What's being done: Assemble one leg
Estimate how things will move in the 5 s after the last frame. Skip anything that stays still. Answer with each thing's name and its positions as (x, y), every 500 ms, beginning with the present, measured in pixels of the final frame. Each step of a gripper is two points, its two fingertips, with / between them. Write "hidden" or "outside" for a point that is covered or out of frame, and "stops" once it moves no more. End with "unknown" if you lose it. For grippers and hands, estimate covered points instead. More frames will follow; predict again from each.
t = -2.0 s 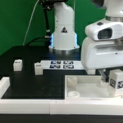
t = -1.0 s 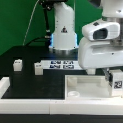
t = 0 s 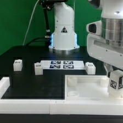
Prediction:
gripper: (113, 78)/(121, 82) (109, 76)/outside (107, 78)/outside (106, 81)/outside (108, 82)/outside (112, 80)/(122, 79) (111, 79)/(122, 81) (112, 79)/(121, 82) (113, 78)/(120, 83) (107, 76)/outside (105, 78)/outside

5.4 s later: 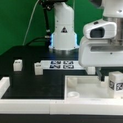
white tagged table leg: (116, 86) (116, 86) (116, 86) (116, 86) (116, 86) (116, 86) (116, 86) (116, 86) (115, 86) (114, 86) (112, 86)
white square tabletop: (94, 90) (94, 90) (94, 90) (94, 90) (94, 90) (94, 90) (94, 90) (94, 90) (94, 90) (93, 90) (91, 88)
gripper: (104, 80)/outside (105, 82)/outside (111, 80)/(122, 80) (111, 79)/(122, 82) (114, 78)/(121, 83) (111, 77)/outside (106, 78)/outside (105, 80)/outside (106, 81)/outside (110, 81)/(121, 80) (108, 80)/(120, 81)

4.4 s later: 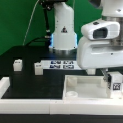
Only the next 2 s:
white tagged table leg: (115, 86) (114, 86) (106, 85) (107, 85) (107, 85)
white square tabletop: (93, 90) (93, 89) (86, 87) (87, 89) (87, 89)
gripper: (110, 81)/(121, 80) (109, 80)/(121, 81) (101, 78)/(112, 81) (94, 76)/(112, 83) (93, 76)/(114, 84)

